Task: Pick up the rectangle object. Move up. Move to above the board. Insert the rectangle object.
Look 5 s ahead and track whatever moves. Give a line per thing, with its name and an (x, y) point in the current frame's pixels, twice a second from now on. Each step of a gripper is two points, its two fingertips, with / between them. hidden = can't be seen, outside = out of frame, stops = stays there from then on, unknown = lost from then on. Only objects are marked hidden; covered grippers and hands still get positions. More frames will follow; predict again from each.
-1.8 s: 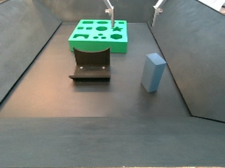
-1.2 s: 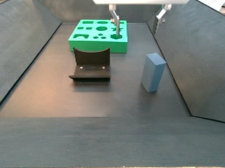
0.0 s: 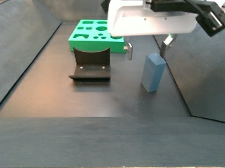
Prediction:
blue rectangular block: (153, 72) (155, 72) (156, 72) (156, 70) (158, 70) (162, 60) (176, 44) (194, 22) (211, 3) hidden hidden
gripper: (131, 58)/(159, 56) (135, 68)/(162, 65) (149, 76)/(160, 75) (149, 75)/(161, 74) (152, 76)/(163, 74) (154, 65)/(166, 63) (167, 50)/(180, 49) (187, 26)/(201, 25) outside outside outside

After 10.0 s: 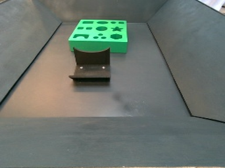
blue rectangular block: hidden hidden hidden hidden hidden hidden hidden (101, 0) (98, 0) (93, 1) (86, 4)
gripper: outside outside outside outside outside outside outside outside outside outside/(89, 0) (85, 2)/(84, 5)

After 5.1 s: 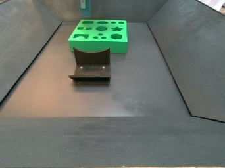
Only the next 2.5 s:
blue rectangular block: (85, 4) (84, 7) (86, 10) (89, 12) (91, 15) (93, 19)
gripper: (83, 3)/(83, 7) (82, 6)/(82, 10) (83, 8)/(83, 12) (87, 11)/(86, 15) (90, 13)/(88, 17) (92, 18)/(91, 21)

